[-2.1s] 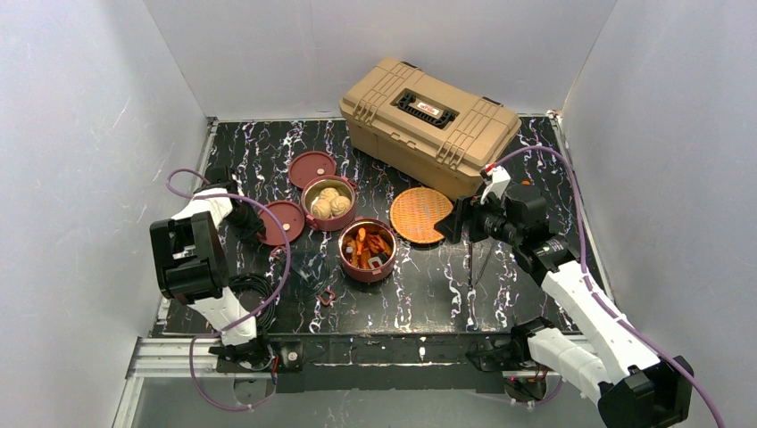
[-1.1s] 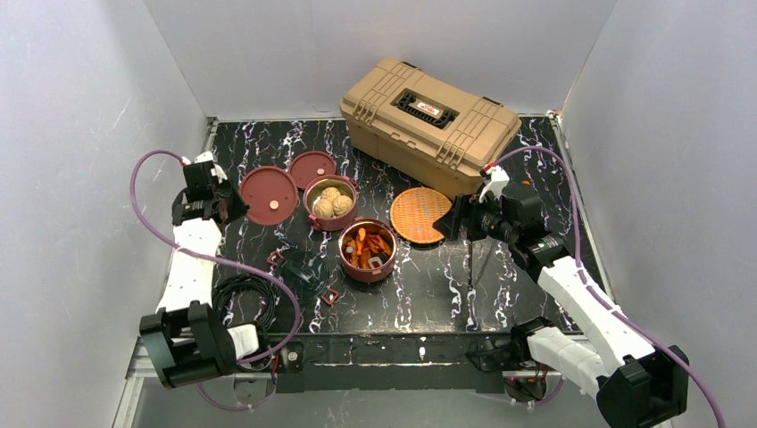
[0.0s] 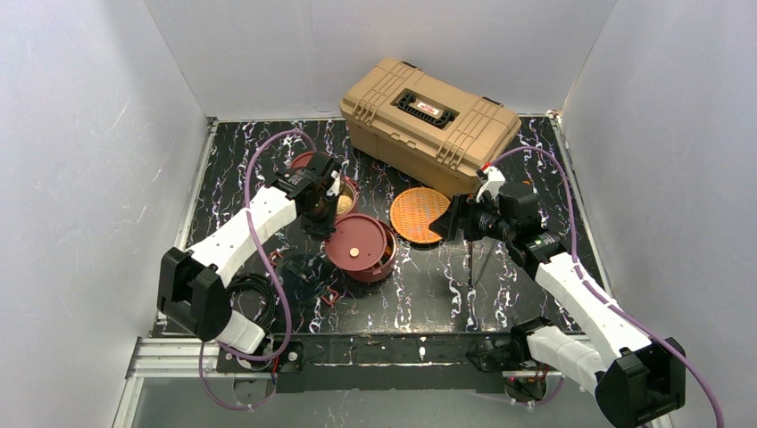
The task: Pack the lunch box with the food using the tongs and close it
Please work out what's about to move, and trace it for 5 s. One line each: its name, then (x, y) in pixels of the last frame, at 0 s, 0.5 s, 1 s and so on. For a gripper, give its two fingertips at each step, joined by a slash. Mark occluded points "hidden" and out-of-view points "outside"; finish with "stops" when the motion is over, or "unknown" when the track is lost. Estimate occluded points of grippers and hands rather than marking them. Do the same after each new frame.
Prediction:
dark red lid with cream center plug: (356, 242) (365, 241) (368, 242) stops
robot's left gripper: (329, 238)/(329, 238) (342, 235)/(342, 235) (341, 237)/(341, 237) (328, 231)/(345, 236) (328, 239)/(351, 238) (341, 247)/(356, 244) (343, 248)/(354, 245) (347, 254)/(358, 251) (325, 253)/(345, 249) (299, 214)/(315, 206) (307, 208)/(313, 205)
robot's right gripper: (431, 223)/(455, 221) (430, 224)/(454, 222) (430, 226)/(453, 224) (421, 231)/(444, 229) (388, 233)/(414, 230) (376, 244)/(399, 240) (376, 242)/(396, 240) (378, 234)/(395, 229) (384, 232)/(406, 223) (399, 215)/(426, 206) (408, 227)/(437, 218)

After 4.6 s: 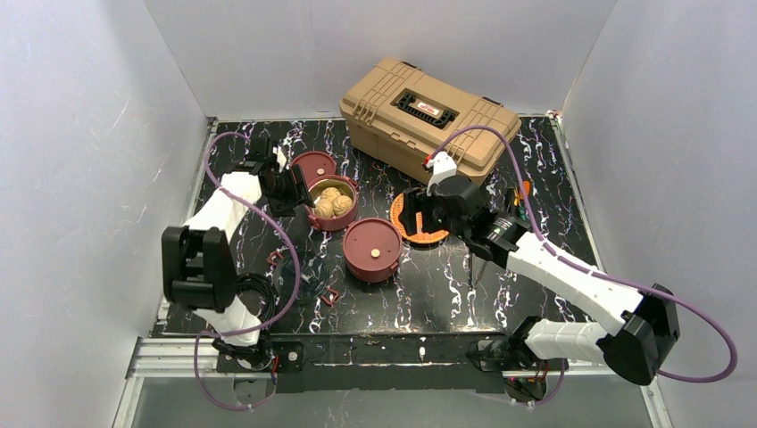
dark red lunch box tier with three round buns: (331, 203) (331, 203) (325, 198) (339, 202) (364, 226) (372, 240) (373, 238) (373, 238) (373, 238) (373, 238) (366, 237)
robot's left gripper: (299, 214)/(315, 206) (307, 208)/(313, 206) (300, 208)/(302, 207) (297, 183)/(299, 183) (343, 211)/(345, 211) (355, 221)/(356, 222) (359, 214)/(362, 217) (346, 195)/(368, 210) (284, 194)/(315, 194) (262, 190)/(294, 188) (262, 189)/(294, 189)
robot's right gripper: (400, 215)/(427, 207) (409, 227)/(437, 218) (409, 226)/(438, 218) (416, 225)/(447, 218) (434, 214)/(468, 209) (443, 212)/(477, 210) (427, 217)/(460, 214) (408, 222)/(437, 216) (383, 214)/(404, 201) (374, 208)/(386, 196) (380, 212)/(382, 210)

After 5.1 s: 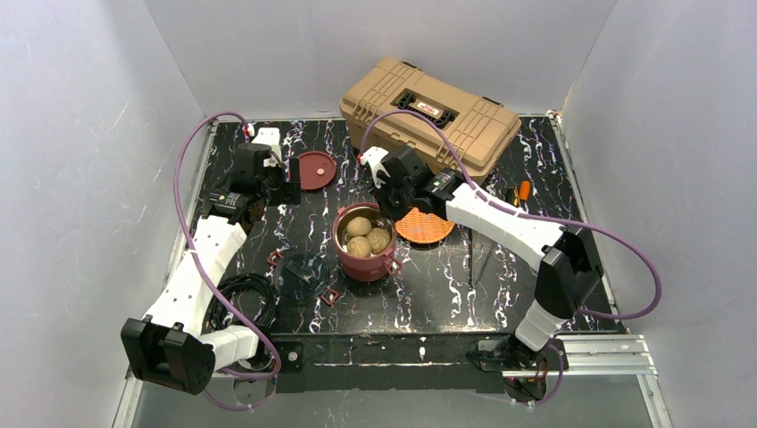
robot's left gripper: (262, 189)/(294, 189) (264, 190)/(296, 189) (266, 190)/(298, 189) (268, 191)/(300, 190) (269, 191)/(300, 190) (269, 191)/(301, 190) (270, 191)/(301, 190) (271, 192)/(302, 191) (283, 193)/(313, 191) (304, 192)/(331, 191) (306, 194)/(333, 193)
robot's right gripper: (383, 212)/(385, 210) (396, 211)/(398, 210) (399, 218)/(402, 218) (393, 223)/(395, 223) (396, 223)/(398, 223) (390, 227)/(392, 226) (395, 225)/(398, 225) (394, 224)/(396, 223) (383, 223)/(402, 219) (391, 258)/(418, 247) (376, 282)/(398, 272)

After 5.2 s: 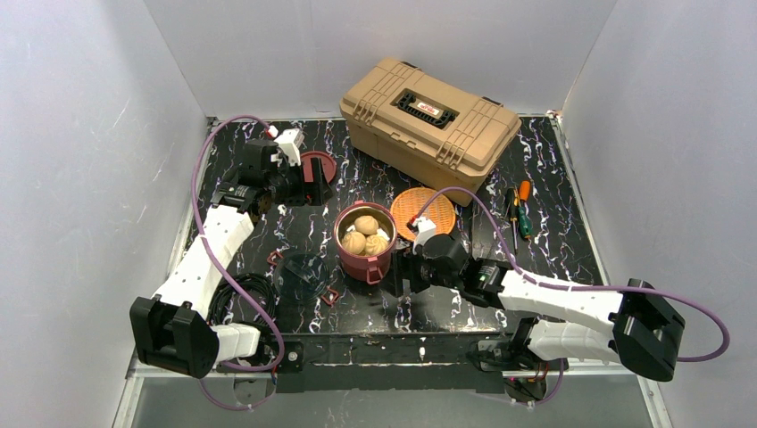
robot's left gripper: (307, 195)/(333, 193) (307, 195)/(334, 194) (307, 195)/(334, 194) (307, 195)/(334, 194) (307, 195)/(334, 194) (309, 195)/(335, 194) (313, 196)/(338, 194) (324, 200)/(346, 199) (333, 213)/(344, 214) stops
robot's right gripper: (379, 282)/(402, 274) (383, 280)/(407, 273) (386, 282)/(408, 275) (380, 284)/(402, 276) (378, 276)/(398, 270) (380, 271)/(398, 267) (380, 272)/(400, 267) (377, 281)/(395, 275) (372, 279)/(388, 276) (370, 275)/(382, 274) (370, 273)/(382, 272)

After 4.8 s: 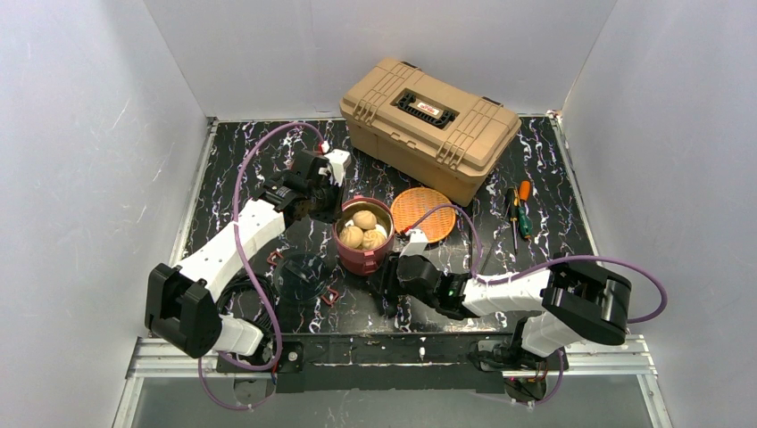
robot's left gripper: (340, 215)/(341, 215) (337, 214)/(338, 214) (337, 213)/(338, 214) (336, 210)/(338, 210) (330, 214)/(338, 217) (331, 216)/(344, 219) (334, 210)/(344, 211) (339, 219)/(345, 220) (337, 231)/(348, 231) (321, 230)/(340, 231) (315, 203)/(337, 202)
robot's right gripper: (370, 274)/(382, 274) (369, 272)/(382, 271) (368, 269)/(380, 269) (369, 265)/(381, 265) (374, 257)/(392, 256) (398, 221)/(426, 223) (390, 203)/(415, 202) (384, 209)/(392, 208) (378, 206)/(383, 204) (368, 215)/(381, 202) (382, 196)/(408, 192)

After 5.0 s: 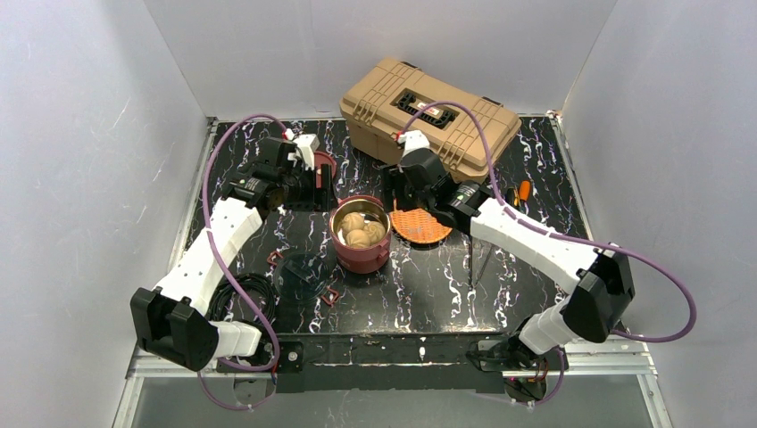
robot's left gripper: (315, 204)/(337, 204) (304, 200)/(327, 199) (309, 200)/(331, 200) (321, 204)/(342, 204) (326, 211)/(343, 210) (323, 210)/(341, 210) (318, 210)/(337, 210) (317, 210)/(336, 210) (319, 211)/(337, 210) (310, 224)/(329, 220) (327, 237)/(342, 232)
robot's right gripper: (381, 197)/(407, 191) (378, 215)/(398, 215) (386, 220)/(388, 219) (376, 213)/(378, 211) (373, 217)/(391, 198) (387, 207)/(410, 203) (385, 226)/(405, 226) (386, 226)/(393, 226) (388, 217)/(395, 215) (399, 210)/(406, 207) (400, 208)/(407, 205)

